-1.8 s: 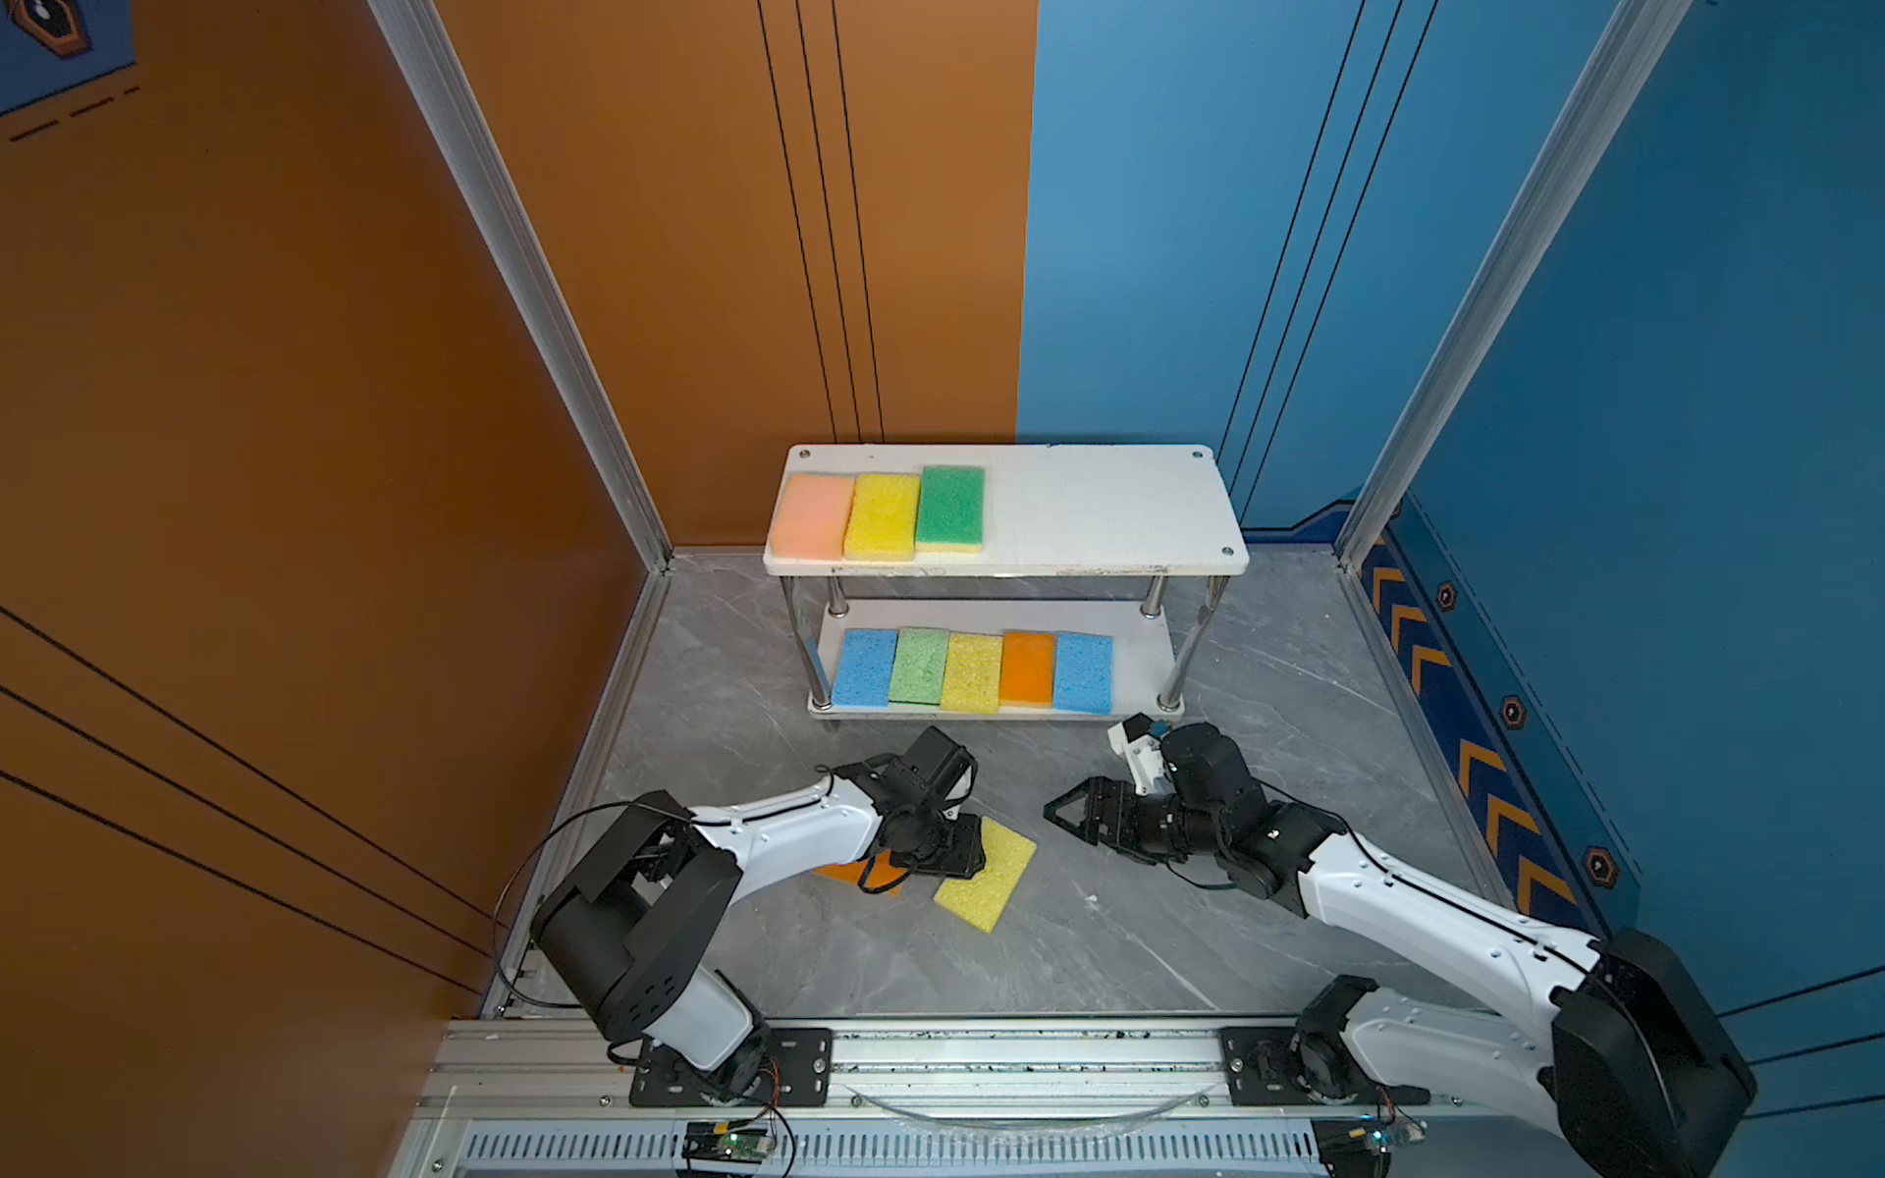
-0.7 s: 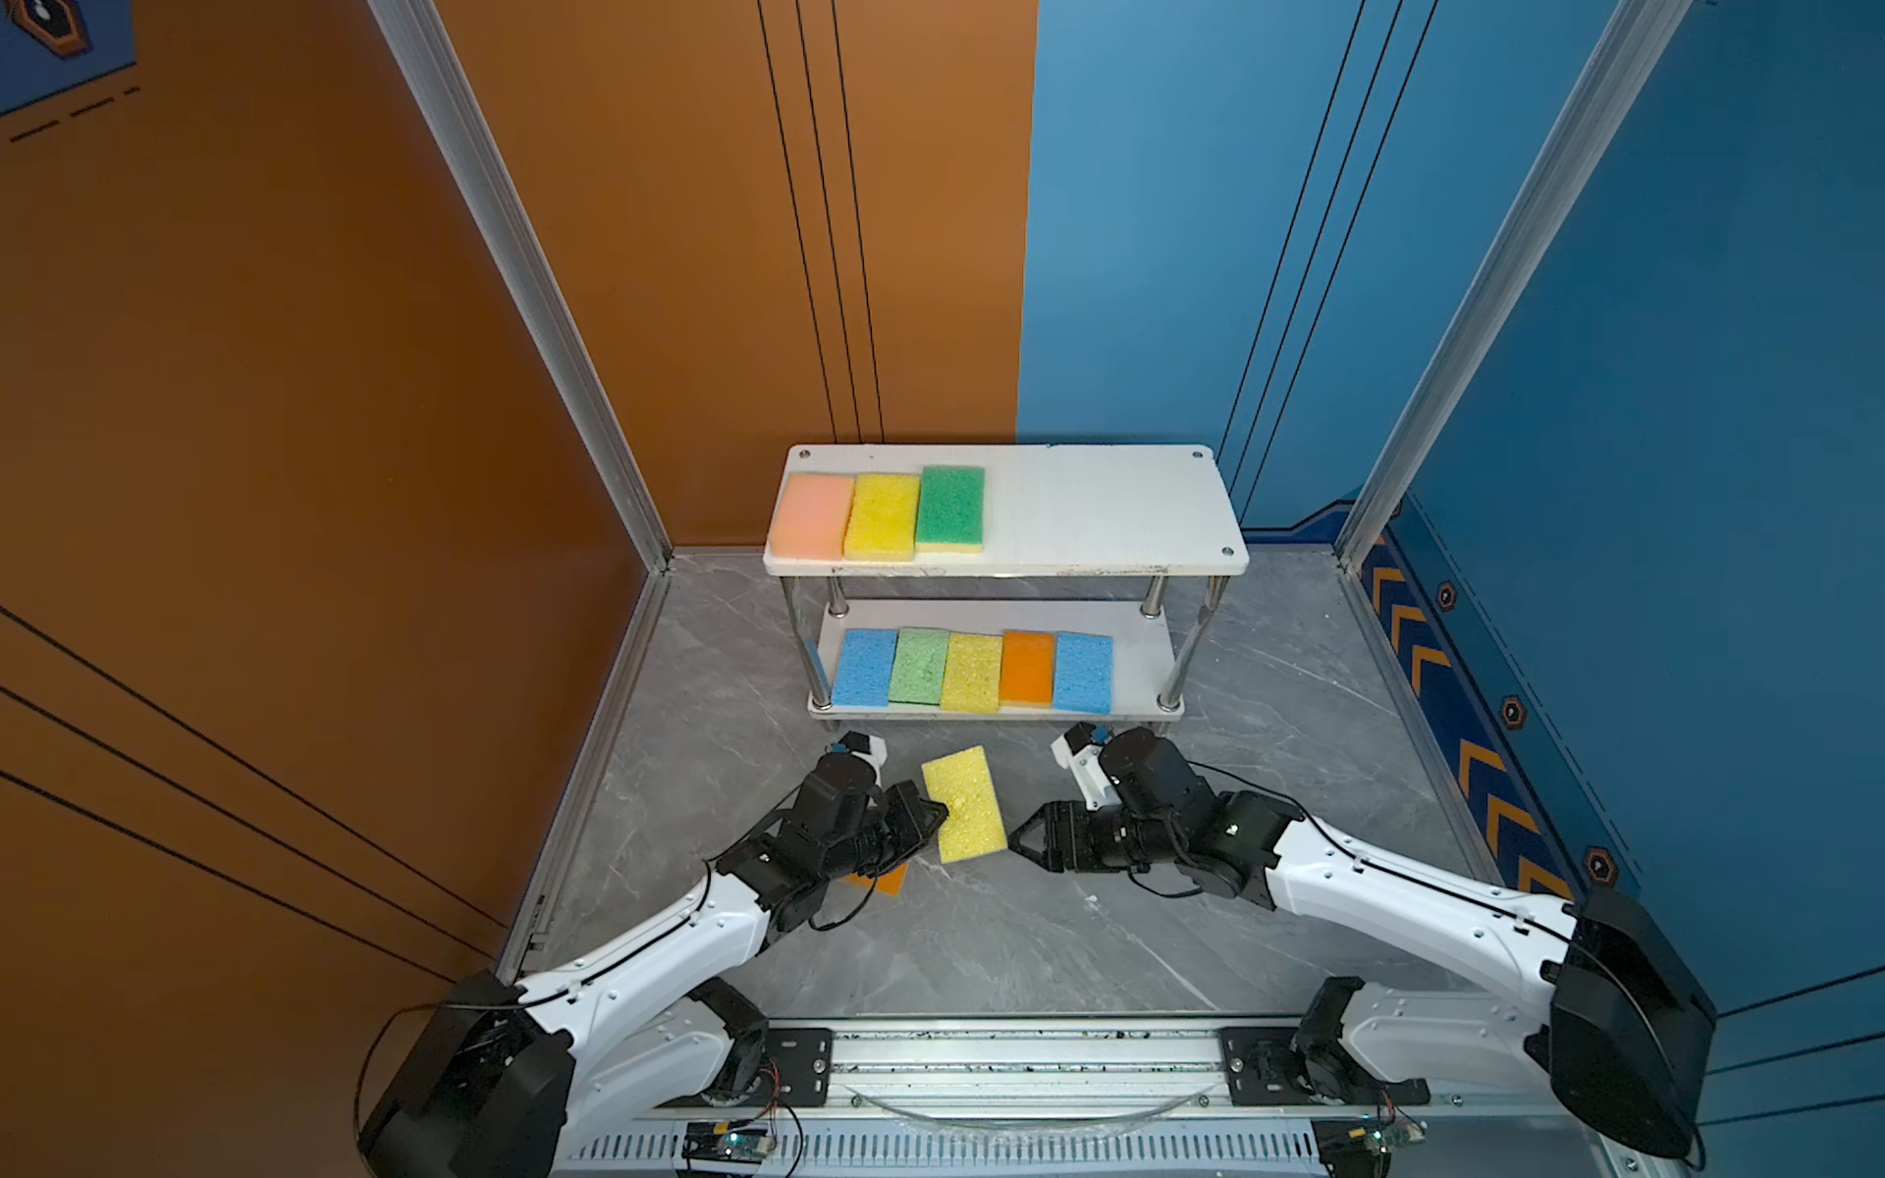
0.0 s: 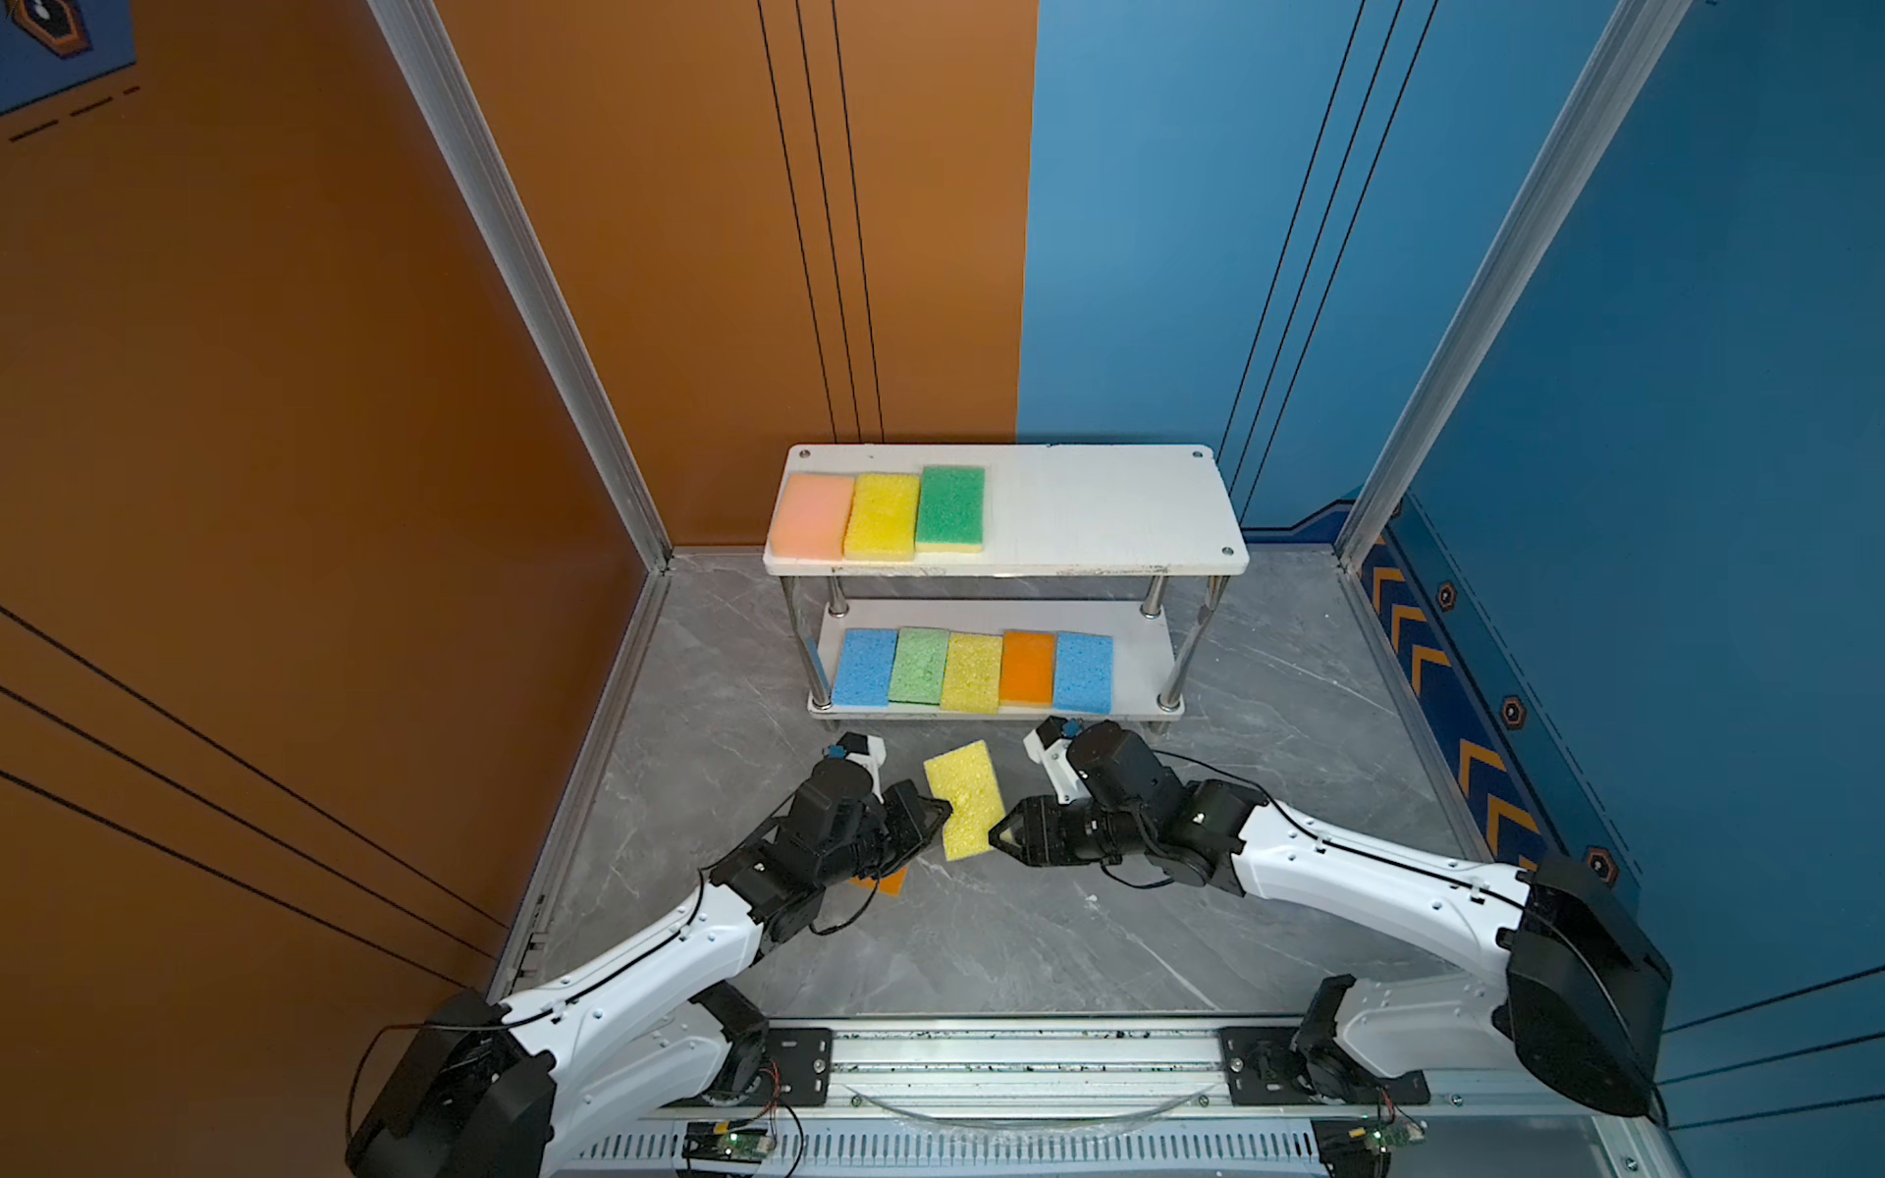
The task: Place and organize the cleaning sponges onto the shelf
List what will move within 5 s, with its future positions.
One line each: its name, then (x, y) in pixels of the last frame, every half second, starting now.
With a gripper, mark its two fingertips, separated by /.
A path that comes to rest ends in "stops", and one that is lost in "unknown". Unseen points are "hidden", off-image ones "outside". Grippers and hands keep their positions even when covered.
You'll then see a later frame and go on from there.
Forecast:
pale yellow sponge: (966, 801) (966, 801) (968, 800) (980, 792) (998, 749) (1029, 635) (1061, 494) (1046, 454) (1041, 456) (1031, 474) (1028, 487)
robot's left gripper: (949, 809)/(950, 808) (948, 810)/(949, 809) (938, 817)/(951, 807) (886, 804)/(914, 778) (837, 787)/(866, 756) (803, 768)/(834, 735) (783, 773)/(821, 743) stops
robot's right gripper: (991, 839)/(1016, 839) (996, 840)/(1005, 840) (1002, 837)/(1003, 837) (1009, 832)/(1010, 832) (1035, 798)/(1035, 798) (1079, 683)/(1079, 683) (1093, 555)/(1094, 555) (1065, 504)/(1065, 504) (1066, 501)/(1067, 501) (1058, 511)/(1059, 512) (1051, 522)/(1052, 522)

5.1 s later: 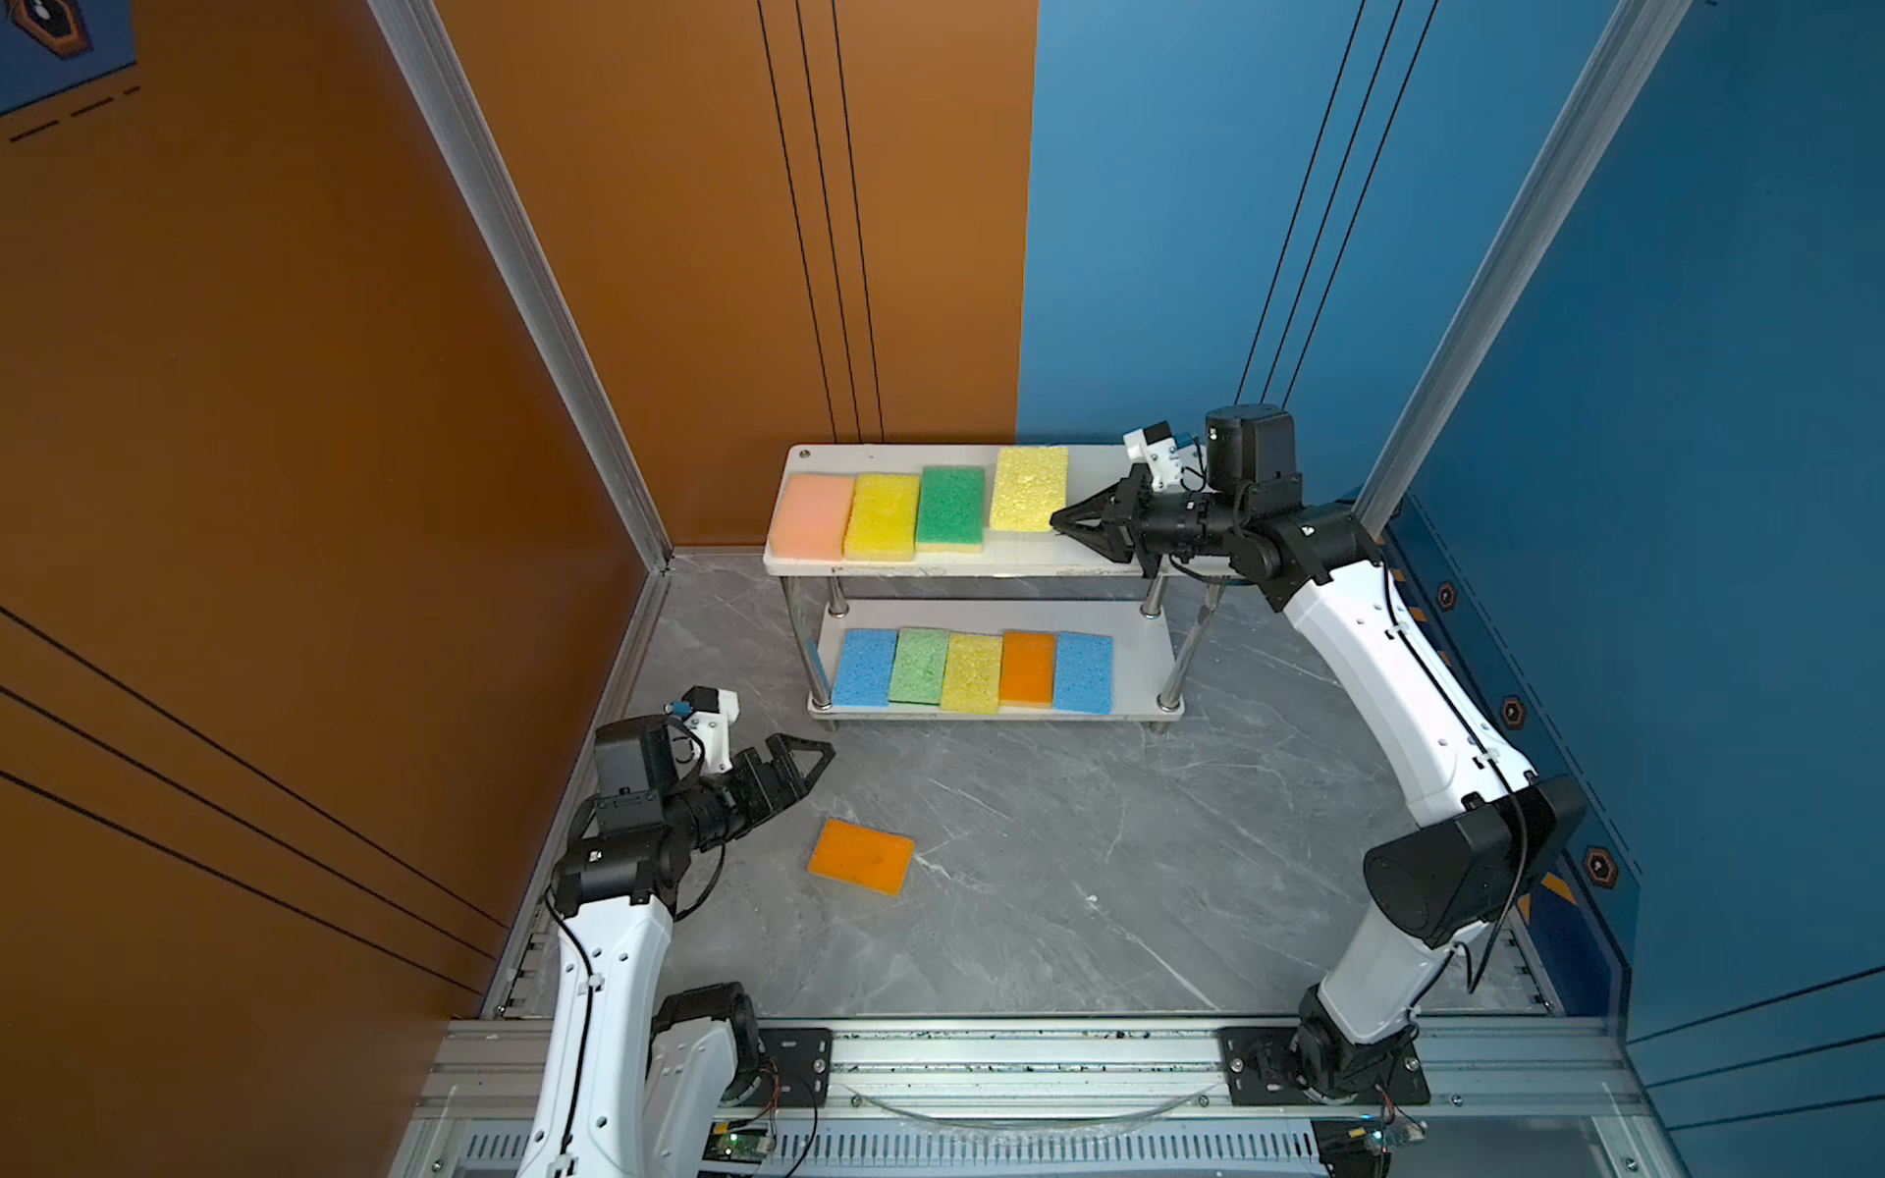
robot's left gripper: (787, 780)/(831, 751) (787, 780)/(831, 751) (787, 780)/(831, 751) (788, 781)/(832, 751) (788, 781)/(833, 751) (788, 781)/(833, 751) (804, 824)/(851, 781) (799, 901)/(840, 837) (815, 899)/(843, 839) (825, 879)/(839, 847) (837, 856)/(839, 851)
robot's right gripper: (1055, 520)/(1055, 521) (1050, 526)/(1050, 527) (1049, 527)/(1049, 527) (1044, 517)/(1055, 537) (1055, 523)/(1073, 544) (1037, 570)/(1069, 580) (1032, 749)/(1073, 739) (1036, 784)/(1076, 777) stops

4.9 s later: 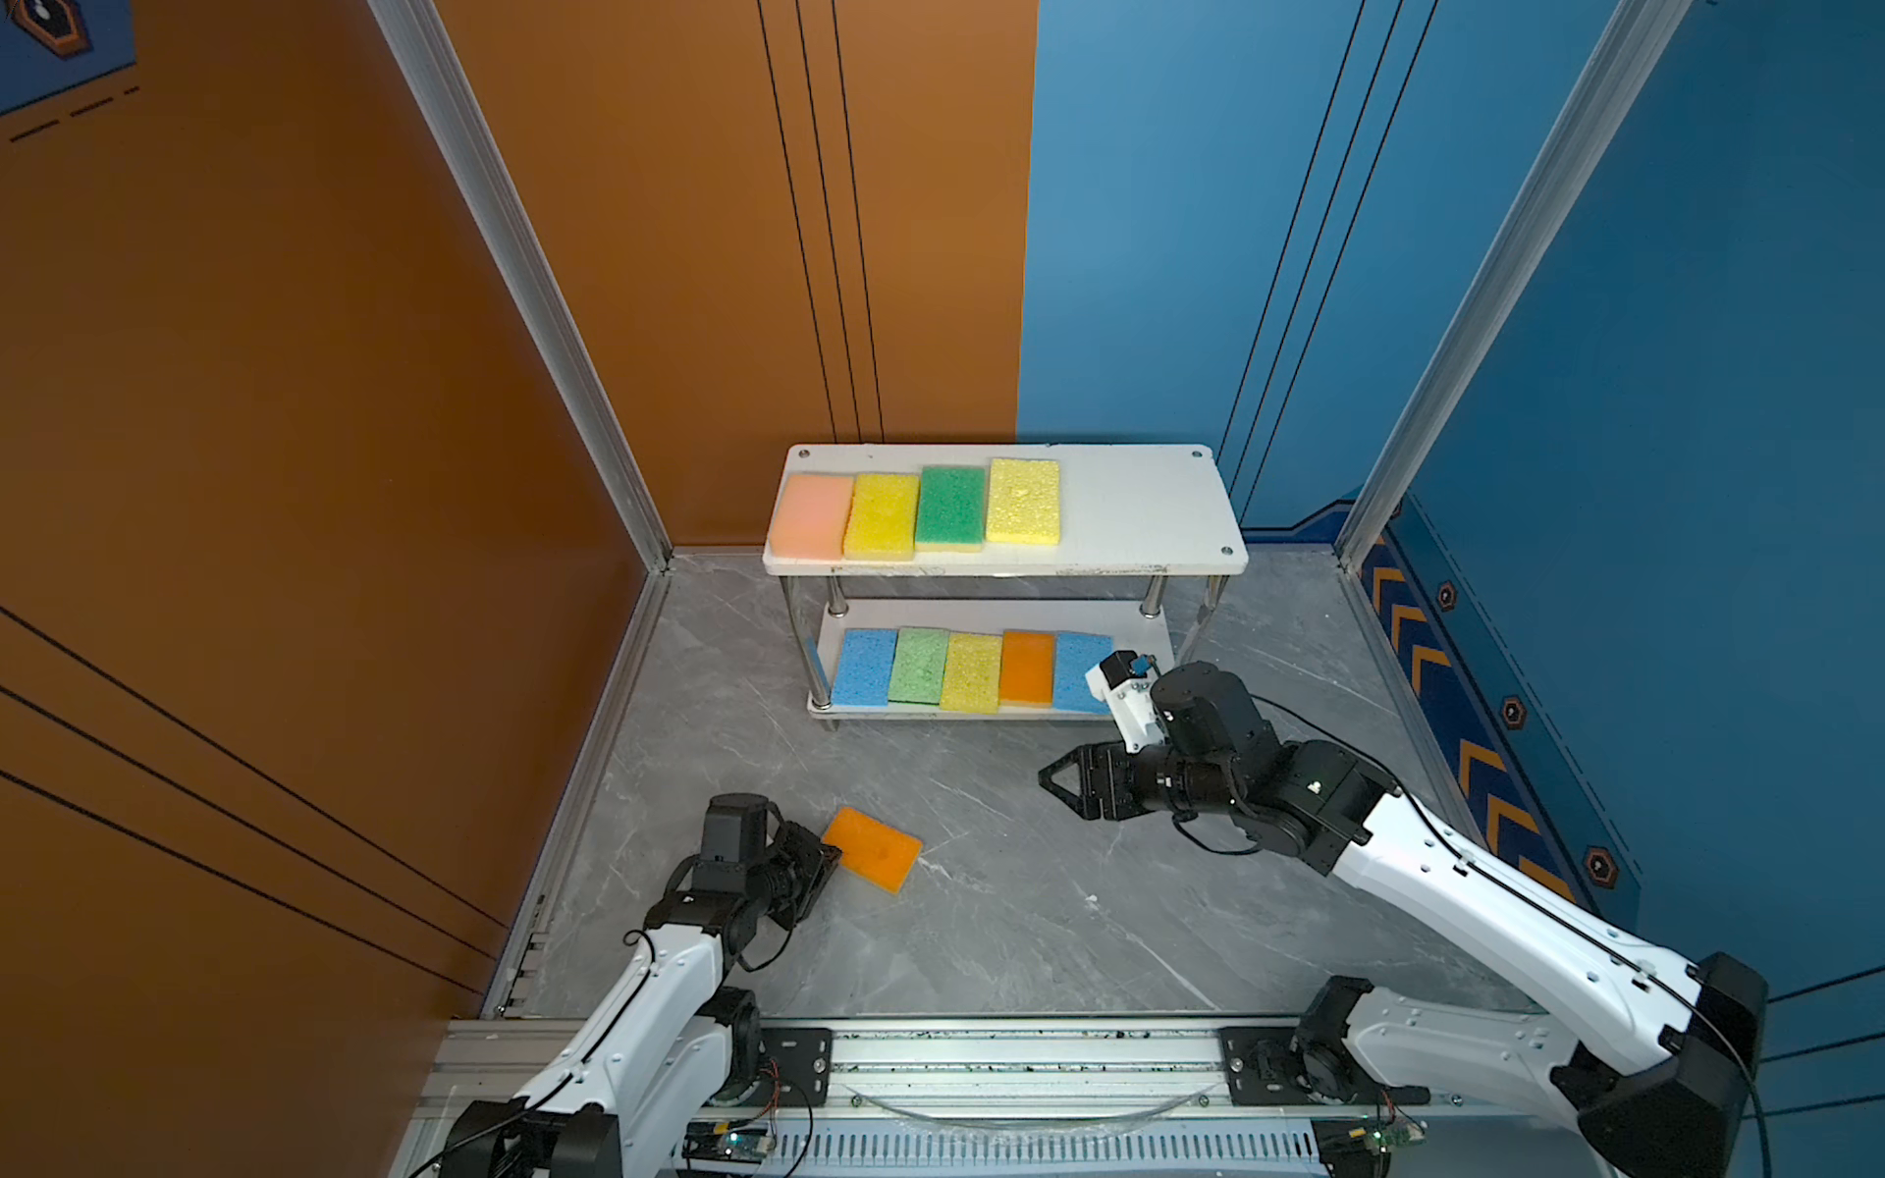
orange sponge: (869, 848) (910, 812) (987, 798) (998, 819) (998, 816) (998, 816) (996, 816) (995, 816) (993, 797) (1011, 726) (1085, 600)
robot's left gripper: (836, 858)/(838, 852) (871, 805)/(872, 803) (958, 774)/(959, 774) (971, 792)/(972, 792) (972, 790)/(973, 790) (973, 788)/(974, 787) (964, 787)/(983, 781) (890, 750)/(918, 737) (800, 768)/(832, 740) (807, 779)/(839, 751) (825, 785)/(858, 759)
robot's right gripper: (1041, 778)/(1081, 771) (1046, 777)/(1085, 772) (1039, 801)/(1077, 797) (1017, 840)/(1048, 836) (1012, 841)/(1033, 838) (1021, 840)/(1024, 839) (1021, 841)/(1023, 841) (1021, 841)/(1023, 841) (1017, 826)/(1019, 825) (1031, 762)/(1033, 762) (1110, 636)/(1113, 636)

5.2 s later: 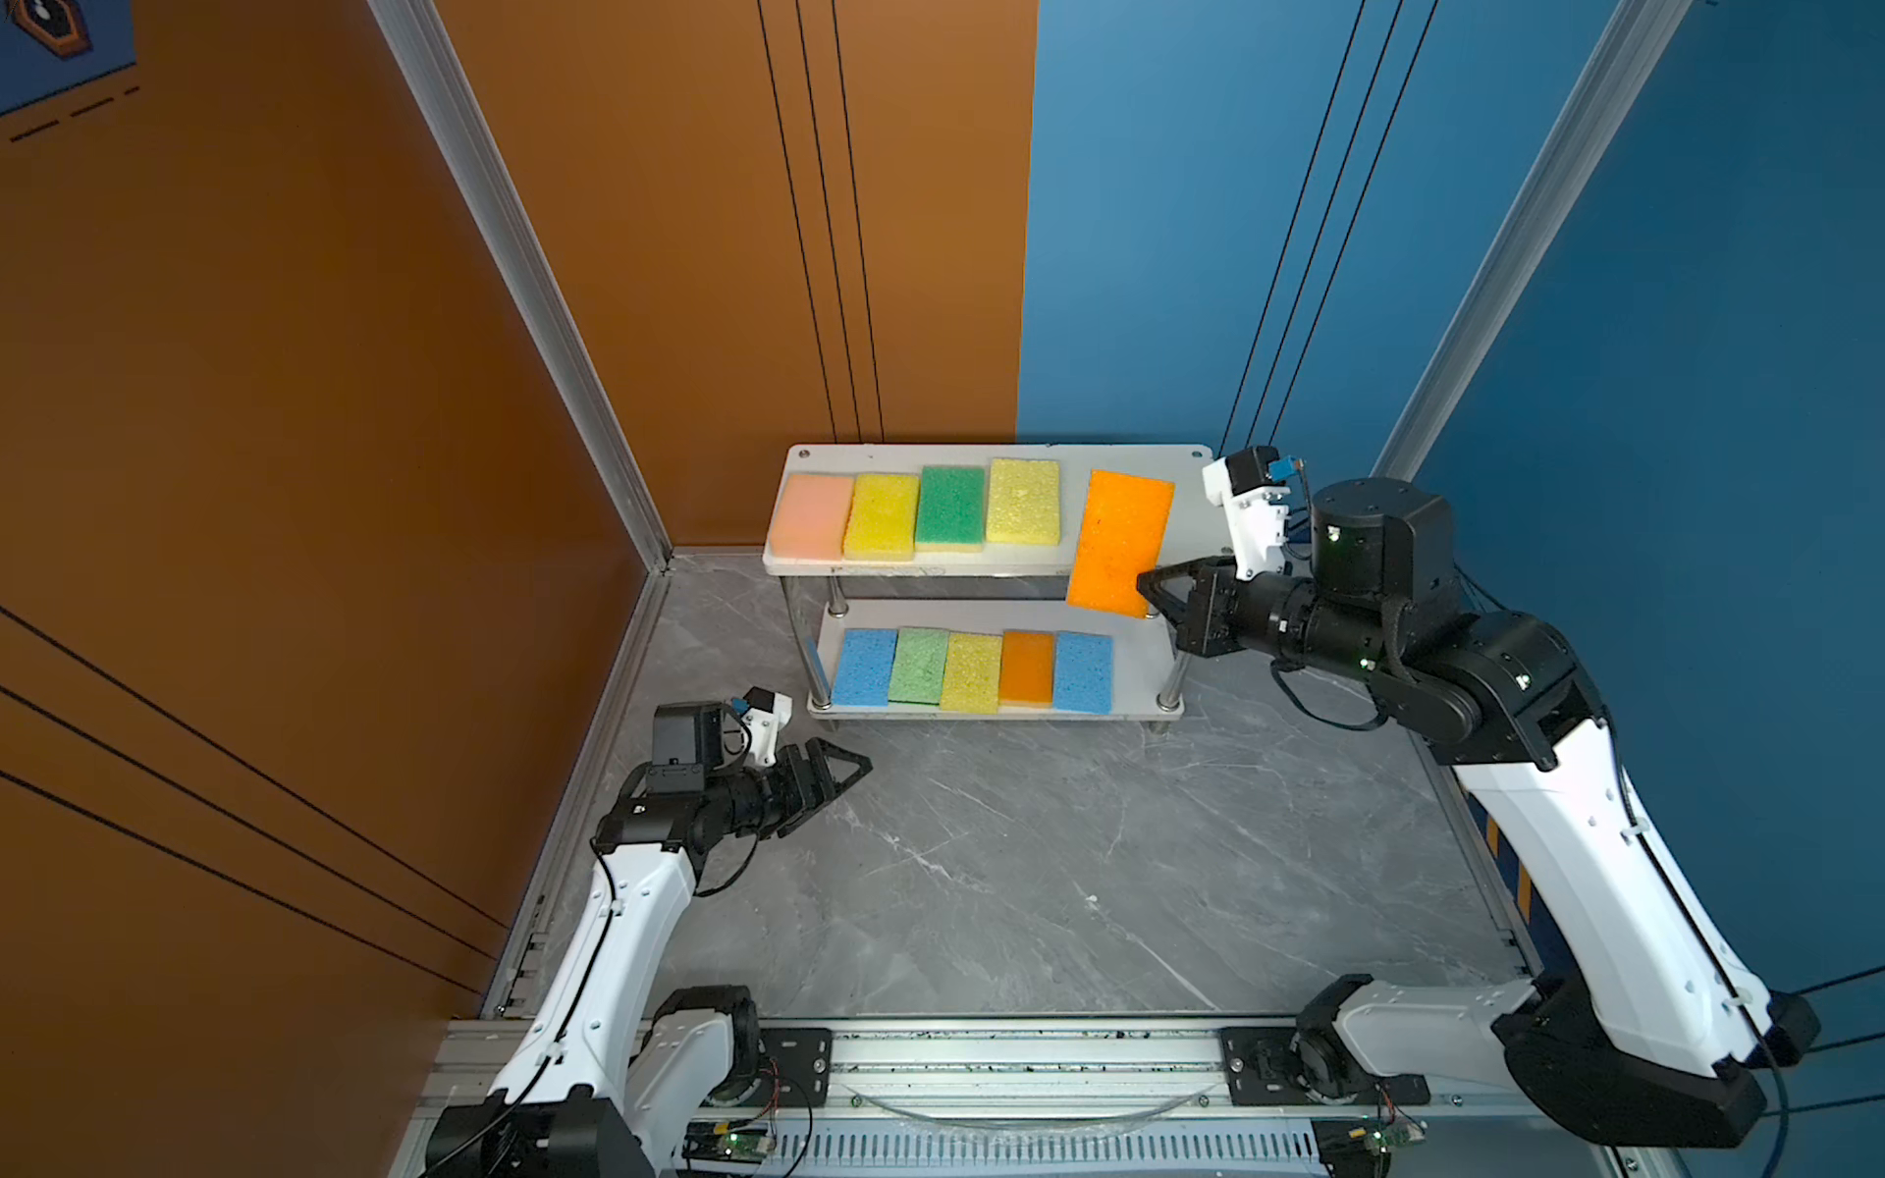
orange sponge: (1119, 545) (1152, 468) (1119, 474) (1116, 486) (1113, 489) (1110, 493) (1103, 504) stops
robot's right gripper: (1141, 581)/(1143, 581) (1168, 507)/(1171, 507) (1139, 509)/(1141, 510) (1136, 517)/(1137, 518) (1131, 523)/(1132, 523) (1129, 524)/(1131, 525) (1122, 527)/(1137, 534) (1119, 527)/(1142, 537) (1096, 608)/(1122, 608) (1056, 598)/(1084, 600) (1069, 562)/(1096, 566)

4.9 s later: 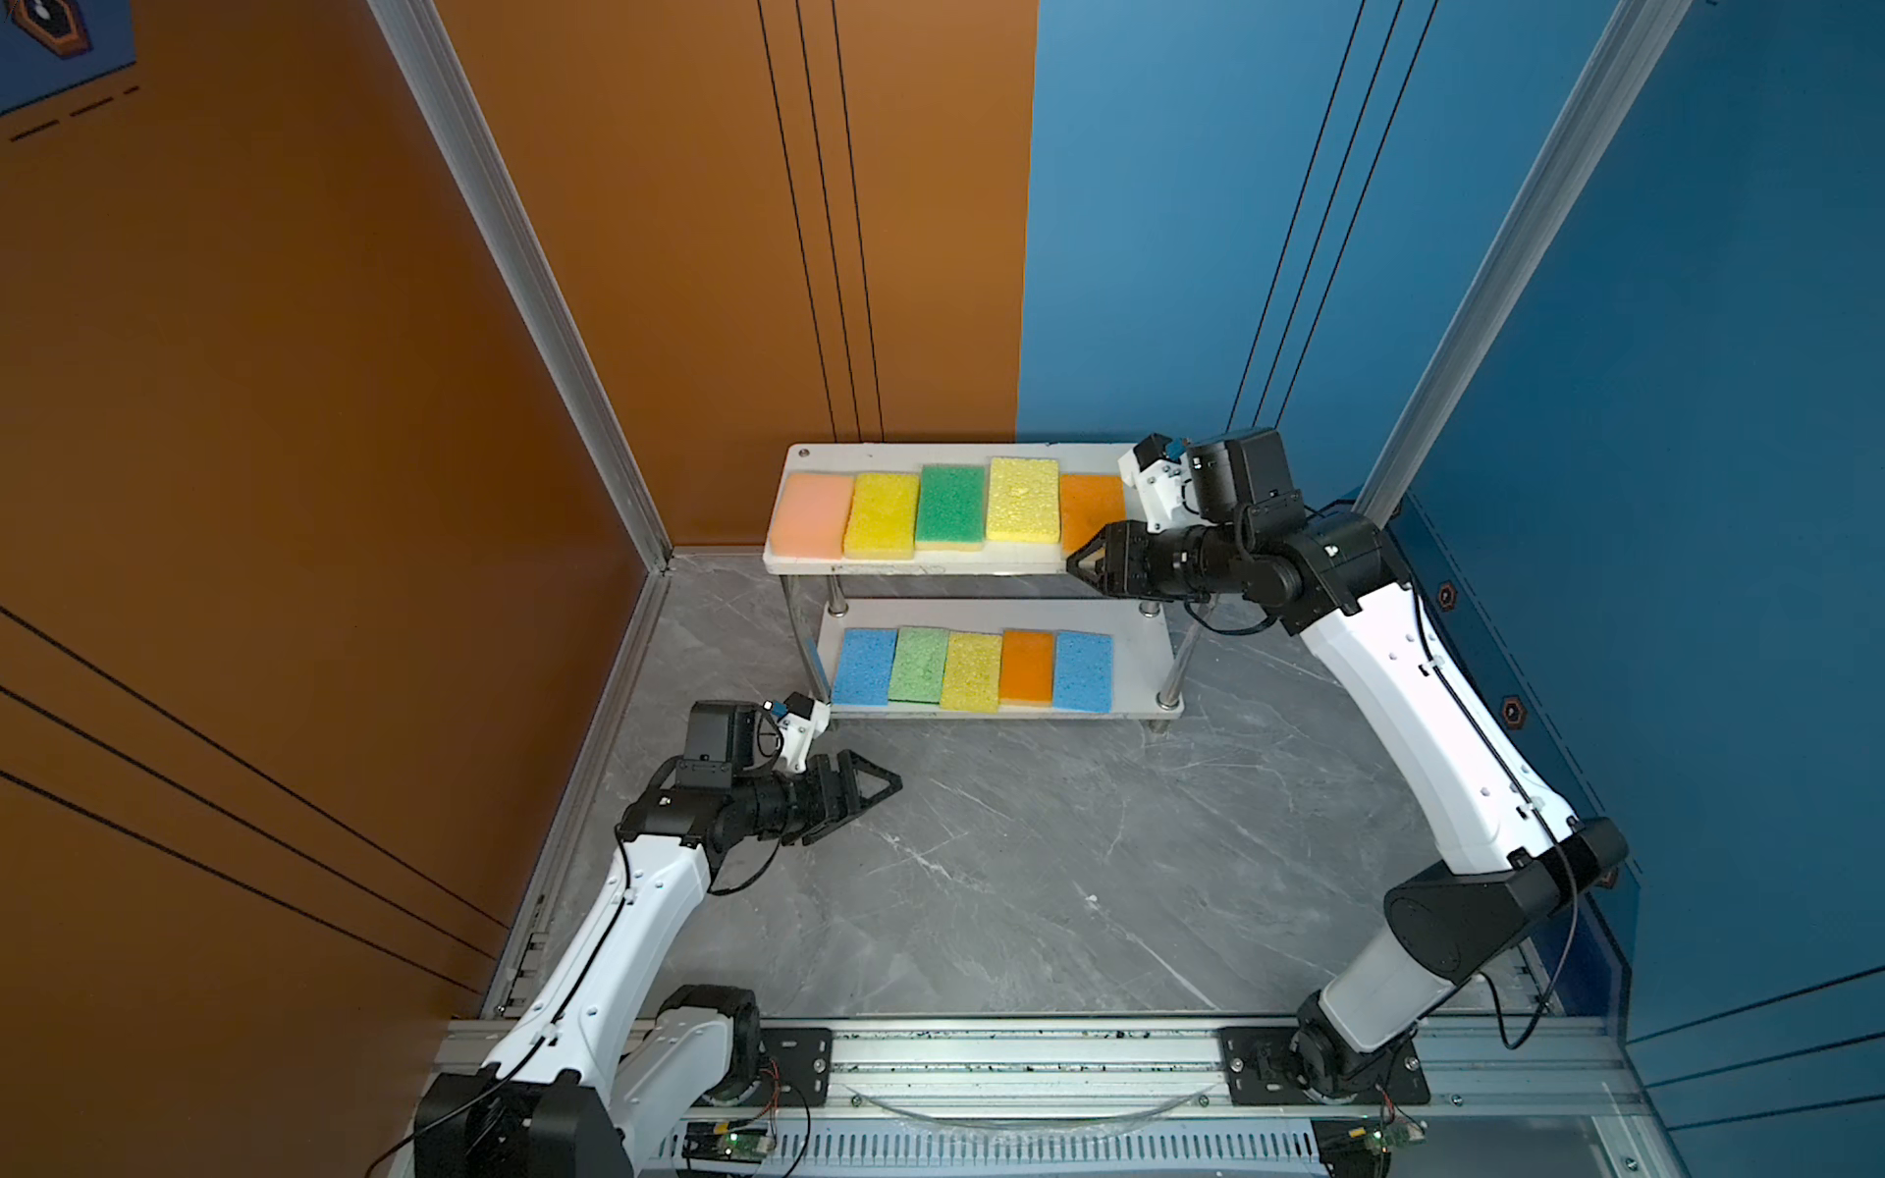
robot's left gripper: (866, 805)/(899, 784) (866, 805)/(899, 784) (865, 803)/(898, 783) (842, 785)/(877, 768) (811, 774)/(858, 755) (788, 767)/(837, 746) (757, 771)/(814, 745) (714, 769)/(782, 740) (694, 694)/(776, 680) (681, 704)/(764, 686) (669, 717)/(750, 694)
robot's right gripper: (1070, 564)/(1097, 568) (1069, 566)/(1096, 569) (1101, 592)/(1136, 595) (1193, 615)/(1246, 623) (1218, 633)/(1291, 648) (1225, 652)/(1296, 665) (1242, 656)/(1315, 663) (1233, 664)/(1308, 667) (1232, 665)/(1309, 667) (1218, 661)/(1293, 666) (1206, 678)/(1278, 681)

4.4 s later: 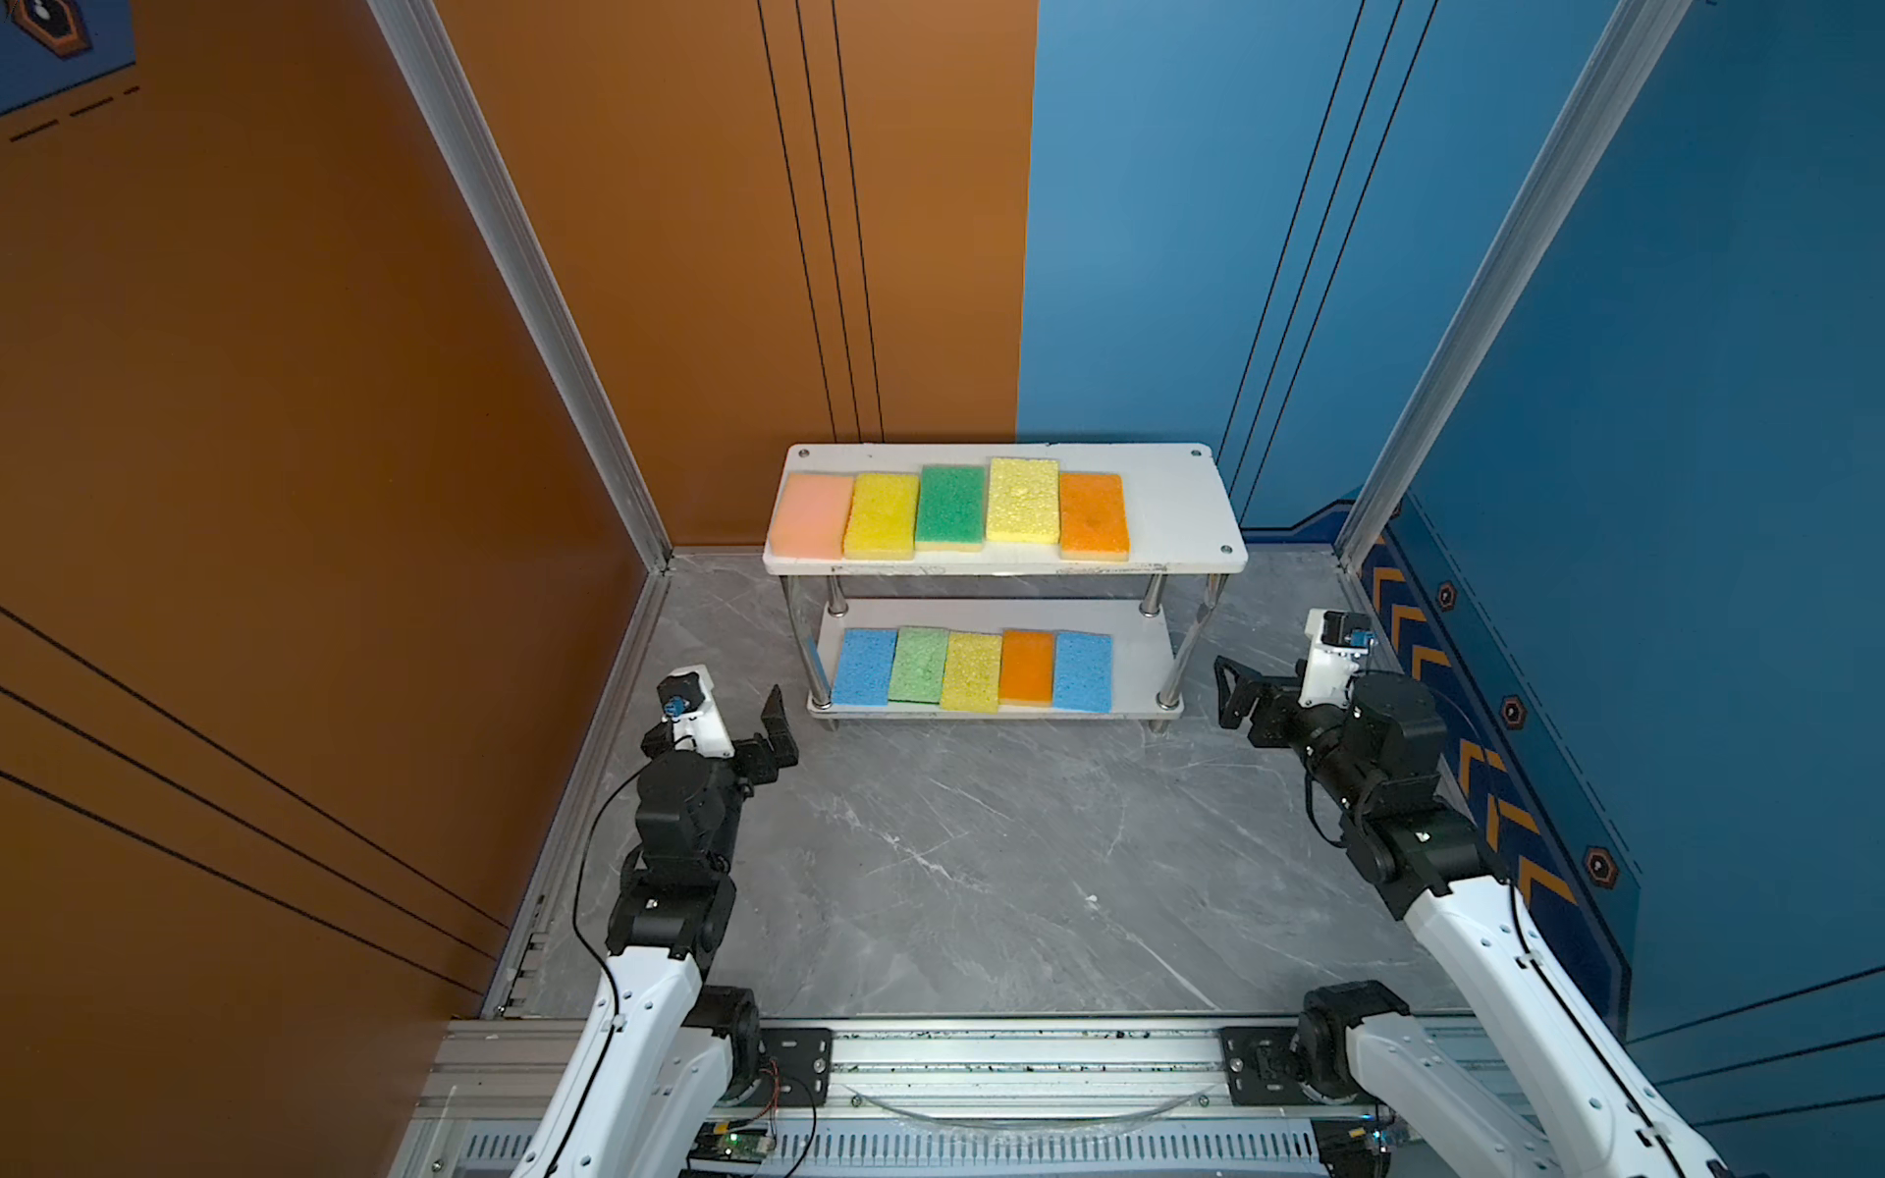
robot's left gripper: (692, 702)/(774, 689) (670, 714)/(752, 691) (664, 726)/(744, 702) (699, 729)/(771, 713) (716, 712)/(787, 701) stops
robot's right gripper: (1219, 661)/(1295, 665) (1214, 667)/(1287, 671) (1200, 686)/(1270, 685) (1199, 681)/(1270, 679) (1198, 685)/(1269, 682) (1200, 697)/(1270, 694) (1218, 719)/(1293, 719) (1217, 731)/(1291, 733) (1224, 698)/(1298, 704) stops

